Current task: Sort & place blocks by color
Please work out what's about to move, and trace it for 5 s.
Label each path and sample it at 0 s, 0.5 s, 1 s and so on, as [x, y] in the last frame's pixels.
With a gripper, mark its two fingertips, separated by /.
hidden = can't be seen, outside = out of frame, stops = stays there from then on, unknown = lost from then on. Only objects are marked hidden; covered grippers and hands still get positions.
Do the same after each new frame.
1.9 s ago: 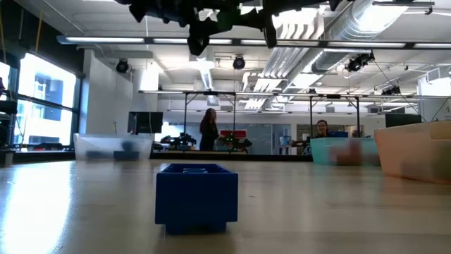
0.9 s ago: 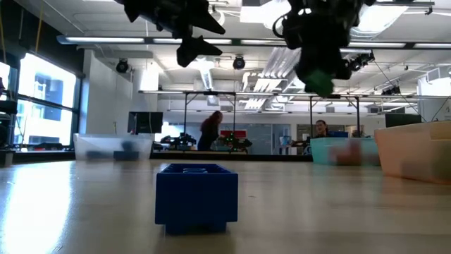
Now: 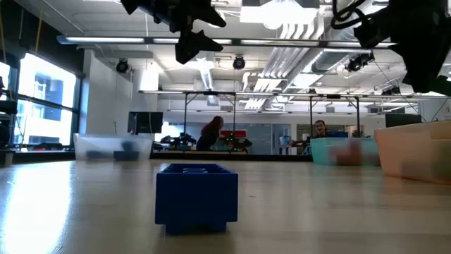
robot's left gripper: [222, 49]/[225, 29] [222, 50]/[227, 30] [224, 47]/[228, 26] [226, 37]/[229, 13] [225, 14]/outside outside outside outside outside [211, 47]/[170, 47] [240, 82]/[191, 91]
robot's right gripper: [419, 93]/[423, 92] [446, 87]/outside outside outside outside [444, 89]/outside [362, 27]/[383, 43] [349, 39]/[371, 55] [297, 1]/[314, 28] outside/[311, 23] outside/[311, 25]

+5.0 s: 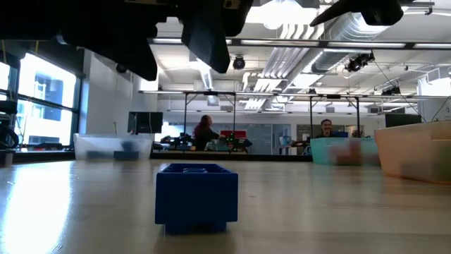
blue block: [197, 198] [197, 198] [197, 198] [197, 198] [197, 198] [207, 197] [208, 191] [209, 186] [208, 164] [201, 118] [195, 72]
robot's left gripper: [240, 82]/[191, 91] [264, 79]/[231, 87] [273, 99]/[236, 114] [243, 111]/[192, 122] [245, 139]/[195, 155] [244, 165]/[194, 184] [240, 192]/[196, 208] [230, 187]/[204, 196] [226, 140]/[209, 142] [226, 83]/[219, 82] [188, 74]/[187, 74]
robot's right gripper: outside/[311, 25] [293, 5]/[310, 33] [292, 6]/[310, 33] [292, 6]/[310, 33] [292, 6]/[310, 33] [292, 6]/[310, 33] [292, 6]/[310, 33] [293, 6]/[310, 33] [296, 27]/[314, 49] [293, 32]/[308, 49] [297, 24]/[309, 39]

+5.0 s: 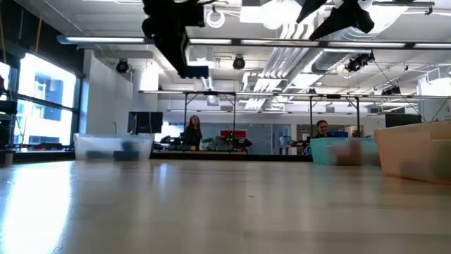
blue block: [195, 72] [157, 102] [140, 121] [133, 140] [127, 153] stops
robot's left gripper: [188, 74]/[187, 74] [148, 99]/[150, 100] [130, 115]/[134, 116] [126, 129]/[132, 130] [118, 130]/[125, 132] [146, 107]/[152, 104] [166, 43]/[164, 32] [143, 47]/[138, 35] [116, 49]/[113, 37] [102, 75]/[108, 69] [116, 84]/[121, 77]
robot's right gripper: [297, 24]/[309, 39] [298, 37]/[310, 48] [297, 48]/[311, 58] [297, 52]/[312, 60] [297, 51]/[312, 60] [299, 54]/[314, 62] [299, 54]/[314, 62] [301, 57]/[316, 65] [283, 38]/[296, 47] [287, 43]/[299, 51] [316, 26]/[328, 33]

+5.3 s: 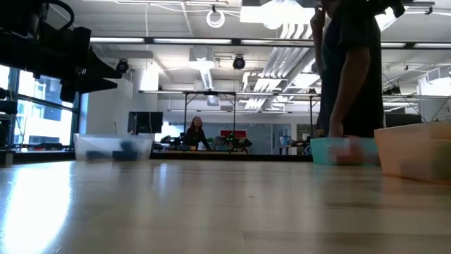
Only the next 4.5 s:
robot's right gripper: [335, 13]/[345, 22] [343, 12]/[343, 29] [340, 61]/[340, 75] [342, 86]/[340, 101] stops

